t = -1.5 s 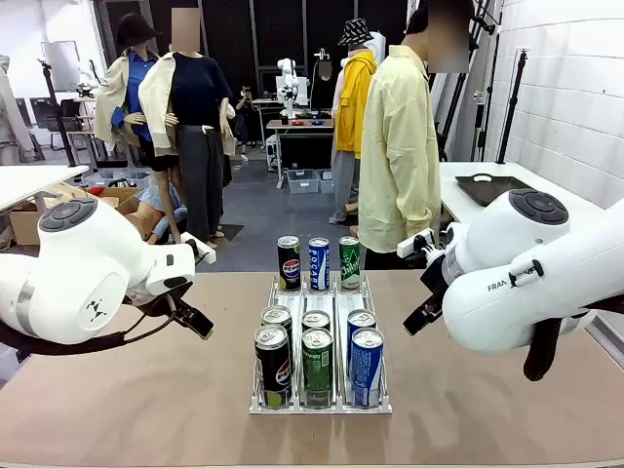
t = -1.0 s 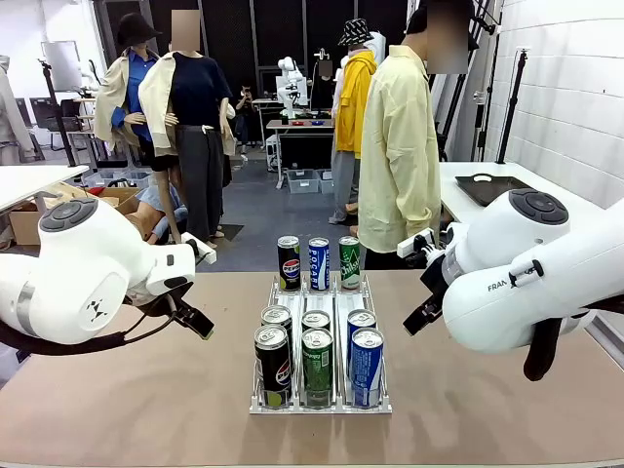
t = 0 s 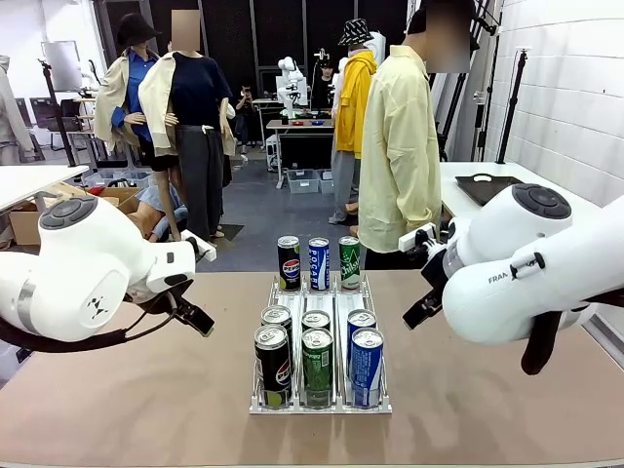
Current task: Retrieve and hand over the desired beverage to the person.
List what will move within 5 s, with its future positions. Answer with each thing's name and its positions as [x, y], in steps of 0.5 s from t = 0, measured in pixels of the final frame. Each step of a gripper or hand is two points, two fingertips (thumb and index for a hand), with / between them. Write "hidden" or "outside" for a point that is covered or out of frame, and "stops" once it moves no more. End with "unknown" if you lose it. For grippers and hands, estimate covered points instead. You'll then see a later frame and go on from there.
black serving tray: [499, 191] [499, 191] [499, 191] [499, 191] [498, 181] [482, 165] [449, 160] [404, 168] [354, 177] [328, 187] [320, 198]
hand on the left: outside outside [511, 186]/[513, 198] [527, 197]/[525, 207] [522, 187]/[520, 196] [501, 168]/[497, 179] [447, 155]/[443, 170] [371, 162]/[365, 178] [311, 168]/[305, 183] [278, 176]/[273, 190] [268, 187]/[263, 202]
hand on the right: outside outside [454, 159]/[457, 168] outside [485, 151]/[482, 160] [479, 143]/[477, 152] [464, 139]/[467, 152] [434, 146]/[442, 160] [397, 155]/[404, 173] [377, 166]/[383, 187] [371, 175]/[378, 198]
robot's left gripper: [206, 333]/[176, 314] [218, 301]/[187, 288] [180, 231]/[158, 241] [114, 195]/[103, 220] [83, 191]/[82, 221] stops
robot's right gripper: [441, 303]/[409, 324] [447, 281]/[416, 296] [488, 243]/[460, 238] [542, 208]/[533, 180] [569, 219]/[567, 188] stops

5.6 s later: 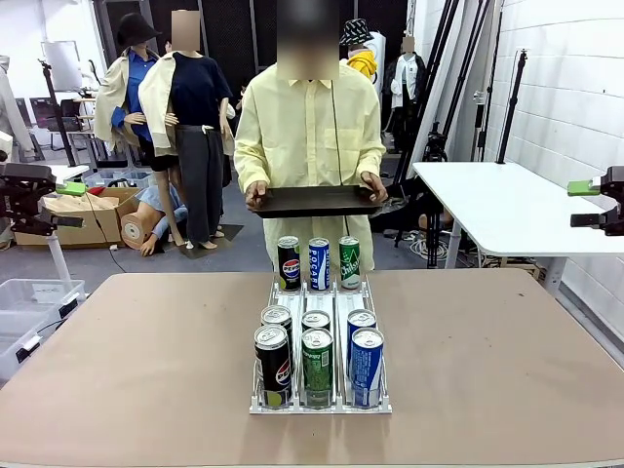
black serving tray: [316, 201] [314, 203] [318, 204] [322, 203] [320, 204] [319, 205] [321, 206] [323, 207] [326, 208] [331, 208] [334, 208]
hand on the left: [262, 191]/[258, 207] [260, 193]/[256, 209] [265, 194]/[260, 208] [268, 193]/[263, 208] [266, 194]/[261, 210] [265, 196]/[260, 210] [261, 203]/[255, 219] [256, 212]/[249, 230] [252, 220]/[243, 241] [276, 249]/[270, 276] [278, 250]/[274, 272]
hand on the right: [366, 176]/[373, 199] [366, 179]/[372, 202] [374, 185]/[377, 203] [379, 192]/[382, 206] [376, 192]/[379, 206] [376, 194]/[380, 208] [378, 196]/[381, 210] [379, 198]/[383, 212] [381, 201]/[384, 214] [386, 200]/[390, 213] [388, 201]/[392, 213]

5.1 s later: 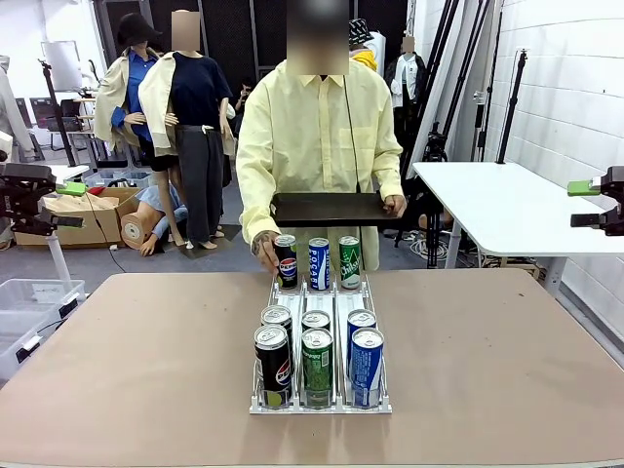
black Pepsi can: [287, 261] [281, 221] [275, 181] [272, 161] [269, 155] [268, 155] [268, 157] [273, 187] [282, 233] [284, 245] [286, 256]
hand on the left: [278, 251]/[275, 271] [271, 212]/[270, 232] [263, 174]/[265, 192] [260, 156]/[261, 174] [258, 151]/[257, 171] [258, 151]/[257, 171] [257, 153]/[256, 173] [263, 180]/[262, 200] [272, 220]/[271, 244] [274, 231]/[270, 256] [276, 242]/[270, 269]

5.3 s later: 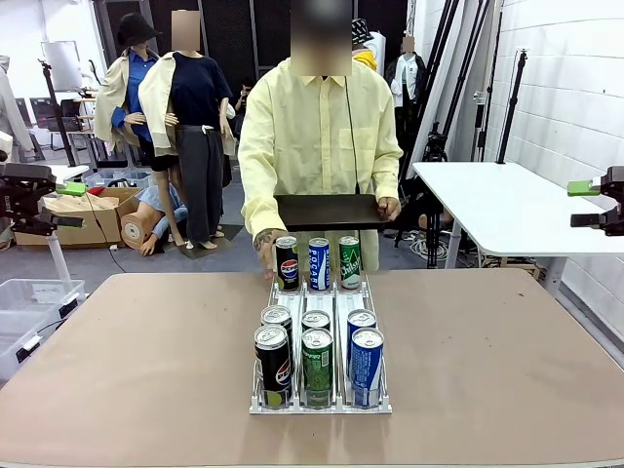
black serving tray: [327, 212] [320, 212] [314, 213] [315, 213] [316, 212] stops
hand on the left: [277, 249]/[269, 276] [265, 216]/[257, 235] [260, 203]/[251, 218] stops
robot's left gripper: [83, 192]/[82, 222] [83, 192]/[82, 222] [93, 194]/[91, 224] [138, 215]/[121, 240] [190, 251]/[163, 261] [225, 274]/[191, 268] [251, 297]/[213, 280] [266, 315]/[228, 295] stops

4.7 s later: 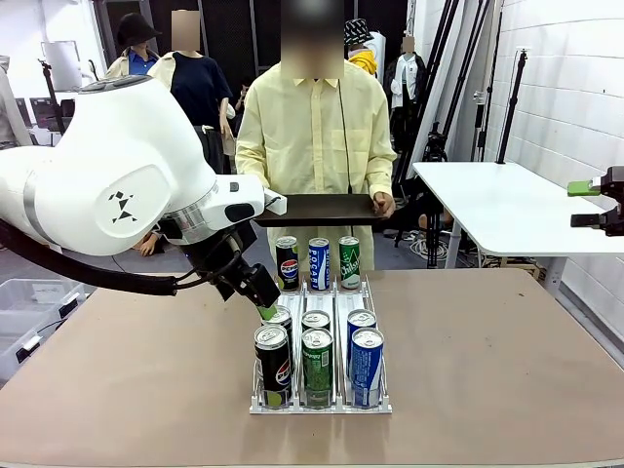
robot's left gripper: [269, 315]/[231, 296] [270, 320]/[231, 299] [278, 342]/[237, 319] [285, 343]/[245, 323] [289, 350]/[249, 331] [289, 355]/[249, 337] [291, 359]/[250, 342] [292, 363]/[251, 347] [287, 362]/[259, 351] stops

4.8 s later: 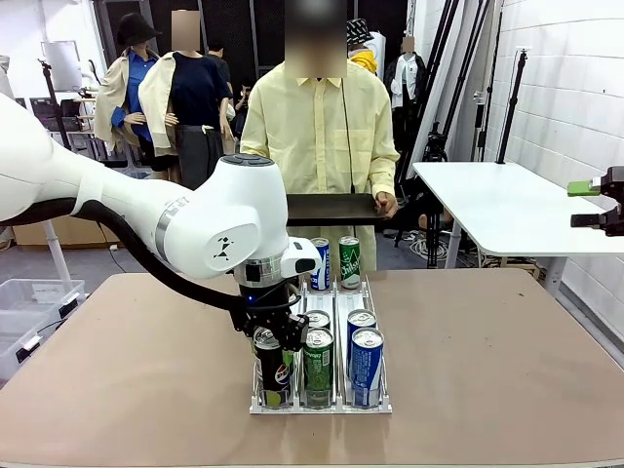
black serving tray: [322, 211] [322, 211] [322, 211] [322, 211] [323, 211] [322, 210] [321, 206] [320, 203] [320, 213] [319, 234] [318, 256]
black Pepsi can: [273, 367] [273, 336] [239, 267] [183, 244] [162, 245] stops
black Pepsi can: [278, 343] hidden [276, 364] stops
hand on the left: [258, 203]/[256, 215] [258, 203]/[256, 215] [258, 203]/[257, 215] [257, 204]/[259, 215] [257, 204]/[259, 215] [257, 203]/[259, 215] [254, 200]/[256, 211] [247, 197]/[249, 208] [241, 208]/[242, 220] [234, 231]/[236, 242] [227, 254]/[230, 264]
hand on the right: [381, 199]/[383, 214] [381, 200]/[383, 214] [381, 201]/[383, 214] [382, 201]/[384, 215] [383, 201]/[385, 215] [383, 200]/[385, 214] [382, 195]/[387, 210] [388, 189]/[393, 206] [398, 198]/[402, 216] [403, 222]/[404, 238] [408, 246]/[407, 259]
robot's left gripper: [287, 362]/[259, 351] [286, 340]/[258, 329] [261, 257]/[232, 248] [194, 236]/[168, 229] [174, 238]/[148, 231] stops

